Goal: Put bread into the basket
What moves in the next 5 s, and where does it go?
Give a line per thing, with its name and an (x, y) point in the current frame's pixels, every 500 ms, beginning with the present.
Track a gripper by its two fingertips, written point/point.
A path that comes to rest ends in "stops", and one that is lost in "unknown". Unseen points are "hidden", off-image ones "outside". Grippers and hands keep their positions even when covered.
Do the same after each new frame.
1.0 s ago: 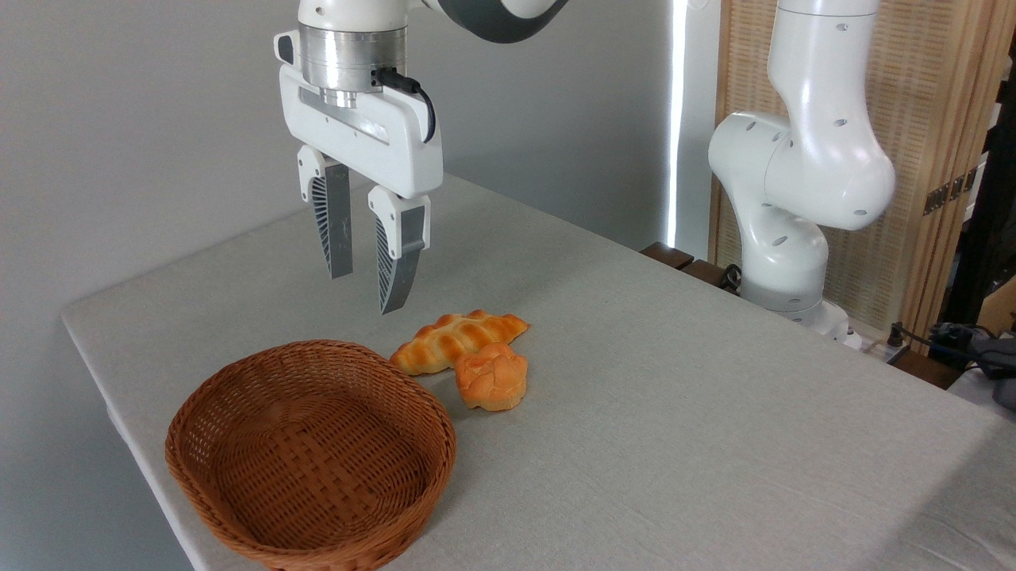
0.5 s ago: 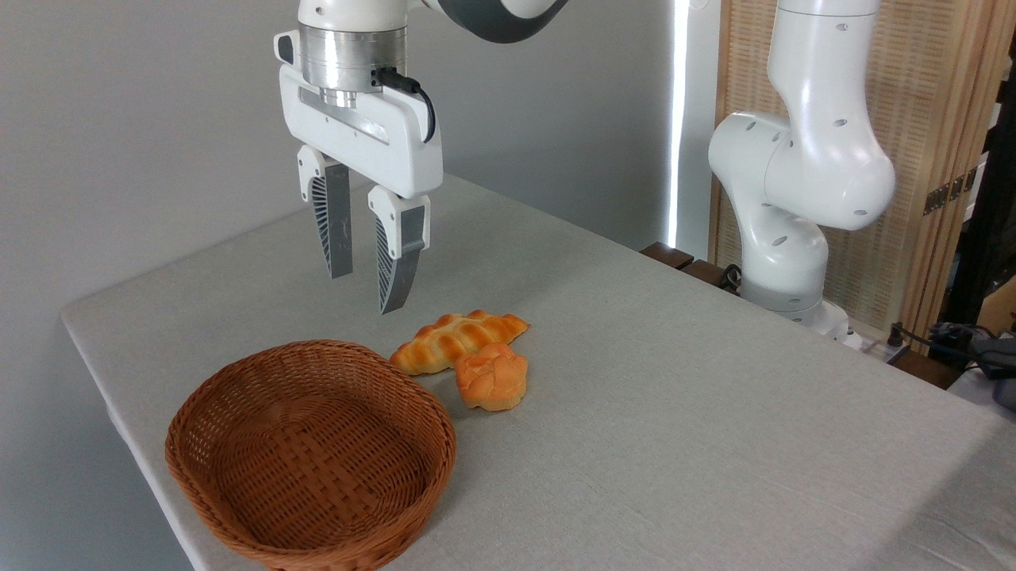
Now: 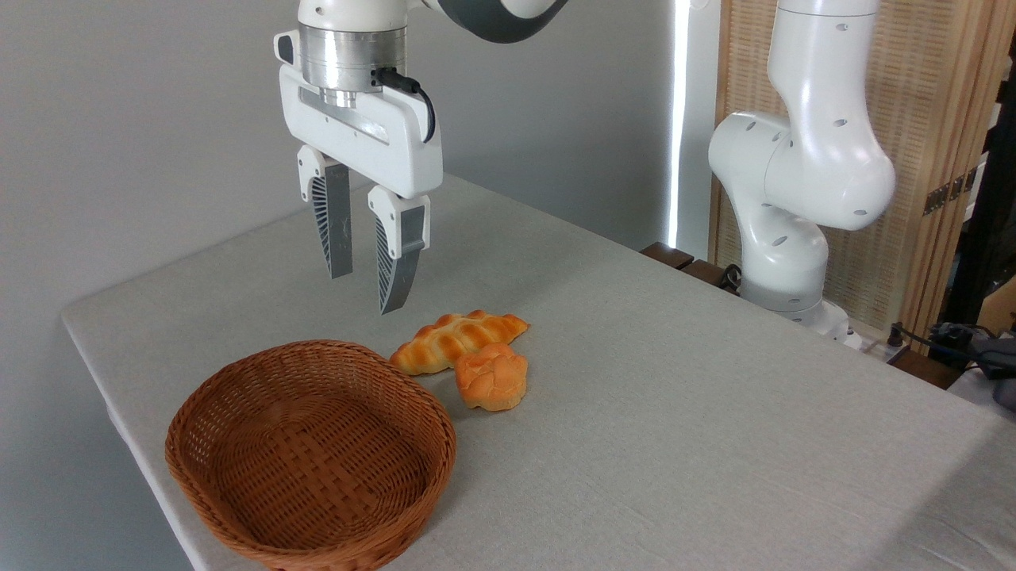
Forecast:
robot gripper: (341, 276)/(391, 309) (341, 276)/(391, 309) (346, 274)/(395, 308) (351, 273)/(398, 306) (398, 261)/(439, 291) (424, 272)/(460, 302) (435, 298)/(468, 329) (438, 312)/(469, 343) (435, 318)/(466, 349) (433, 324)/(462, 355) (432, 328)/(458, 354)

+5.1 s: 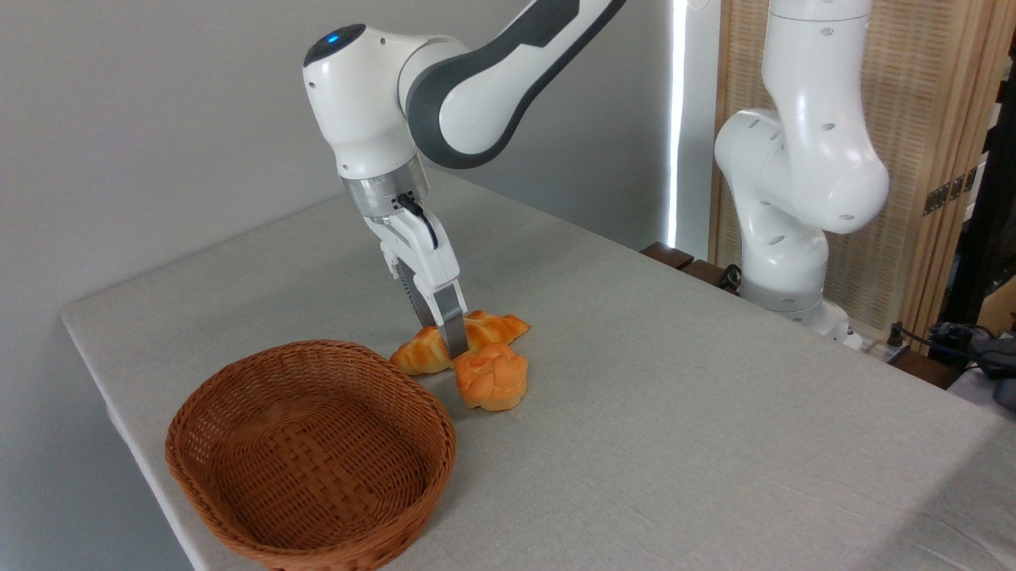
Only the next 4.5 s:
long golden braided bread: (457, 341) (457, 341) (457, 343) (429, 317) (402, 292) (347, 295) (289, 318) (287, 357) (285, 395) (284, 425)
robot gripper: (432, 328)/(457, 354) (435, 332)/(452, 347) (435, 332)/(452, 347) (408, 305)/(425, 320) (382, 279)/(398, 292) (330, 279)/(347, 293) (273, 296)/(293, 313) (262, 306)/(291, 334) (251, 317)/(288, 355) (243, 325)/(286, 371)

